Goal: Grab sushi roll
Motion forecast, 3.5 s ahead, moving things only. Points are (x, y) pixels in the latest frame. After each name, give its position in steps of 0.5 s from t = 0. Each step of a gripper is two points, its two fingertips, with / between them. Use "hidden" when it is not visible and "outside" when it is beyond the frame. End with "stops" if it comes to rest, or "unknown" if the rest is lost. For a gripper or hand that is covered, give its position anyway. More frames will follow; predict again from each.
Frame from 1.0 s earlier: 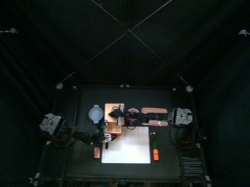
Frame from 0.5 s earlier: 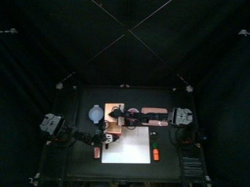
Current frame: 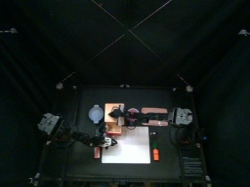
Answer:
robot's left gripper: (113, 144)/(118, 144) (108, 142)/(111, 143) (105, 132)/(106, 137) (100, 132)/(103, 135) (95, 126)/(100, 129) (90, 128)/(97, 130) (97, 127)/(103, 130) (103, 127)/(105, 135)
robot's right gripper: (109, 116)/(109, 116) (109, 116)/(109, 116) (109, 119)/(109, 119) (113, 124)/(113, 124) (119, 130)/(119, 130) (123, 130)/(123, 130) (125, 131)/(125, 131) (136, 133)/(136, 133)

